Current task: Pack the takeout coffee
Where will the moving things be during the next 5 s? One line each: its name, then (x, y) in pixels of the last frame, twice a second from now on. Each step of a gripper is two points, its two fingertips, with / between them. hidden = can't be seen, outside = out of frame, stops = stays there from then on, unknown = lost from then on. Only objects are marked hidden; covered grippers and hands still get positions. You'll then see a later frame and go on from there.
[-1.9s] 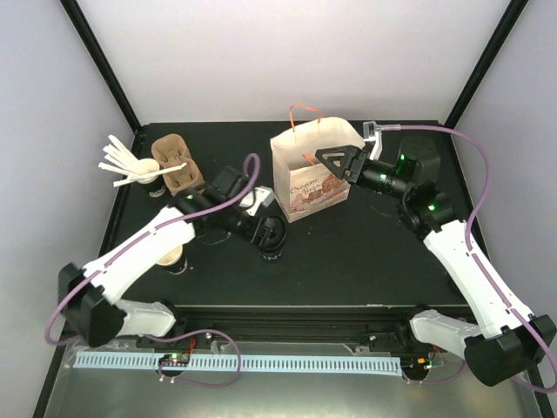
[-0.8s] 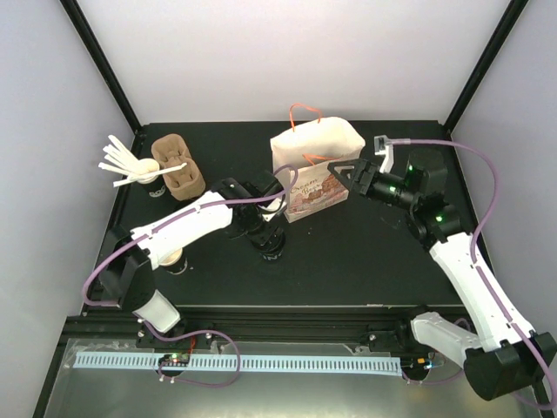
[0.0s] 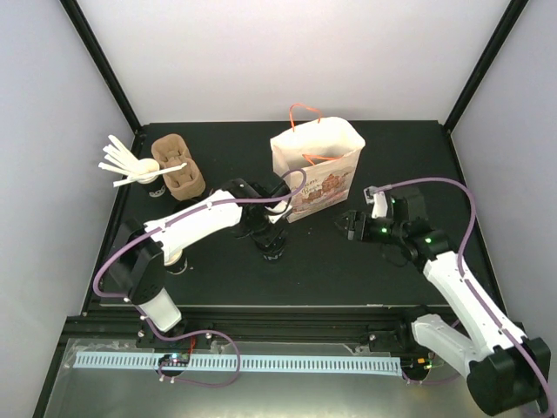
black lidded coffee cup: (272, 239) (272, 239) (272, 239) (272, 239) (272, 238) (272, 238) (272, 238) (272, 238) (278, 238) (282, 238) (284, 238)
robot's left gripper: (259, 233)/(278, 247) (260, 232)/(279, 247) (261, 232)/(279, 247) (261, 232)/(279, 248) (262, 231)/(280, 247) (261, 233)/(279, 248) (261, 234)/(279, 249) (261, 235)/(279, 250) (265, 234)/(283, 249) (271, 234)/(288, 250) (272, 234)/(289, 250)
robot's right gripper: (332, 222)/(349, 225) (304, 237)/(314, 241) (288, 235)/(293, 238) (284, 235)/(288, 238) (285, 235)/(288, 237) (286, 235)/(289, 238) (285, 237)/(288, 239) (285, 238)/(288, 241) (289, 240)/(294, 243) (293, 224)/(297, 227) (293, 225)/(295, 228)

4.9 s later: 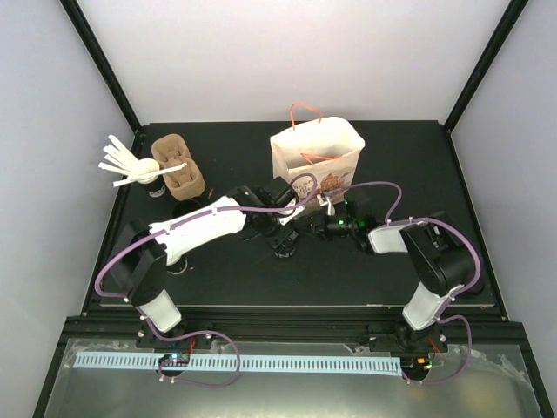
black lidded coffee cup: (284, 238) (284, 238) (284, 238) (285, 238) (286, 238) (284, 237) (281, 240) (281, 250) (280, 256) (281, 278) (278, 302)
robot's left gripper: (272, 234)/(289, 250) (272, 234)/(289, 250) (273, 234)/(290, 250) (274, 234)/(291, 250) (275, 232)/(293, 247) (270, 234)/(294, 251) (273, 227)/(298, 244) (272, 239)/(295, 255) (274, 231)/(298, 249) (269, 224)/(293, 237) (248, 257)/(271, 258)
robot's right gripper: (293, 225)/(296, 228) (293, 227)/(295, 229) (293, 229)/(295, 231) (295, 226)/(299, 229) (303, 225)/(310, 227) (303, 235)/(312, 236) (296, 235)/(308, 237) (287, 239)/(298, 243) (290, 251)/(298, 252) (289, 243)/(297, 243) (291, 261)/(309, 253)

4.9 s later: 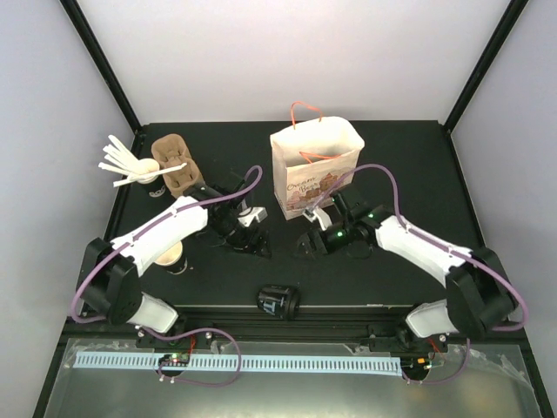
black lidded coffee cup: (278, 301) (275, 309) (277, 303) (280, 298) (282, 292) (301, 282) (321, 273) (317, 255) (301, 249) (297, 243) (297, 243)
robot's left gripper: (248, 254)/(271, 257) (240, 265)/(262, 260) (222, 240)/(242, 227) (221, 236)/(241, 223) (219, 238)/(239, 226) (237, 238)/(254, 227) (265, 252)/(281, 245) (266, 251)/(282, 244) (269, 253)/(286, 245) (277, 246)/(293, 238) (257, 233)/(267, 226)
robot's right gripper: (290, 256)/(307, 250) (270, 296)/(288, 273) (265, 315)/(276, 282) (284, 324)/(292, 292) (281, 303)/(295, 280) (294, 260)/(315, 262) (310, 260)/(322, 288) (309, 233)/(315, 264) (310, 224)/(319, 256) (318, 203)/(338, 228) (288, 239)/(317, 228)

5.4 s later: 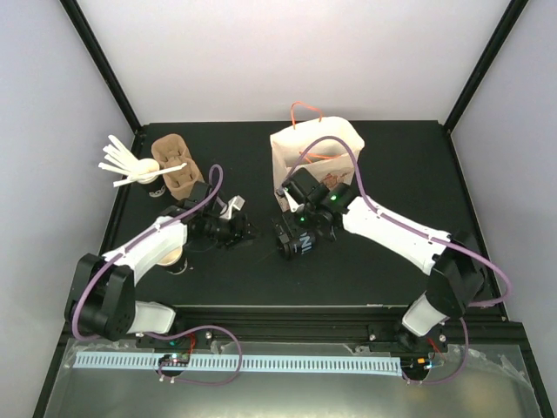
black lidded coffee cup: (297, 243) (297, 243) (298, 242) (302, 239) (311, 257) (327, 281) (343, 278) (348, 278) (340, 275) (328, 272) (322, 272)
robot's left gripper: (252, 241)/(263, 235) (256, 255)/(267, 252) (275, 252)/(282, 250) (288, 244)/(295, 242) (301, 232)/(308, 230) (323, 226)/(331, 225) (298, 244)/(314, 252) (299, 271)/(315, 283) (306, 280)/(324, 299) (301, 271)/(323, 290) (307, 270)/(318, 279)
robot's right gripper: (275, 231)/(304, 217) (288, 246)/(315, 233) (301, 231)/(320, 226) (306, 231)/(318, 231) (315, 225)/(323, 228) (317, 232)/(330, 236) (320, 249)/(345, 247) (328, 271)/(357, 269) (323, 267)/(346, 266) (310, 257)/(330, 263) (309, 257)/(329, 267)

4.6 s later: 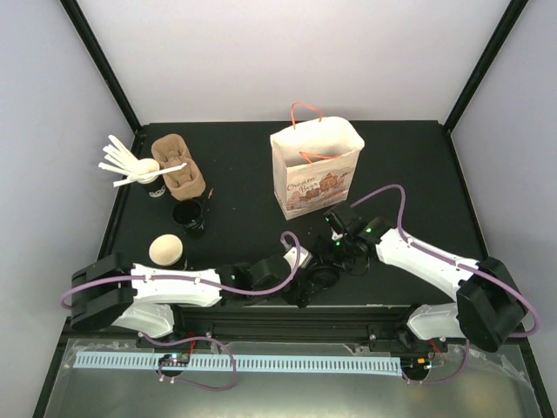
black lidded coffee cup: (325, 271) (321, 273) (319, 264) (303, 266) (310, 262) (319, 258) stops
robot's left gripper: (300, 269)/(322, 287) (306, 272)/(316, 280) (306, 266)/(314, 270) (289, 267)/(297, 266) (283, 269)/(301, 264) (292, 260)/(310, 253) (281, 239)/(302, 237) (264, 244)/(283, 245) (273, 248)/(287, 249) (284, 252)/(294, 252) (291, 256)/(299, 255)
robot's right gripper: (309, 257)/(328, 265) (308, 257)/(332, 268) (310, 229)/(341, 238) (325, 225)/(358, 224) (313, 248)/(338, 236) (315, 249)/(343, 237) (325, 238)/(357, 232) (302, 250)/(332, 242) (301, 255)/(332, 250) stops

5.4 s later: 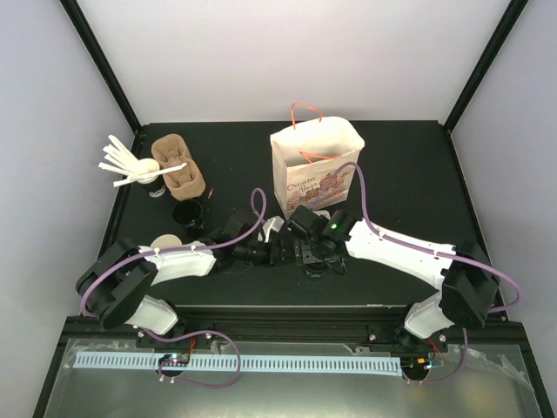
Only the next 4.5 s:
black lidded coffee cup: (316, 259) (318, 255) (329, 196) (333, 167) (335, 147) (320, 154) (302, 190) (285, 236) (270, 243) (269, 242)
paper bag with orange handles: (315, 167) (315, 167) (315, 167) (315, 167) (315, 167) (303, 184) (293, 206) (288, 229) (289, 242) (288, 240)
robot's left gripper: (292, 258)/(299, 257) (284, 251)/(294, 251) (238, 191)/(263, 190) (272, 144)/(295, 138) (280, 161)/(293, 155) (272, 182)/(273, 182) (256, 208)/(257, 208) (255, 211)/(255, 211) (260, 218)/(261, 218) (252, 219)/(253, 219)
robot's right gripper: (302, 255)/(331, 252) (307, 253)/(333, 250) (317, 195)/(346, 190) (354, 137)/(390, 132) (332, 149)/(366, 139) (313, 148)/(344, 137) (296, 189)/(321, 175) (277, 249)/(296, 228) (264, 247)/(283, 224) (263, 242)/(282, 220)

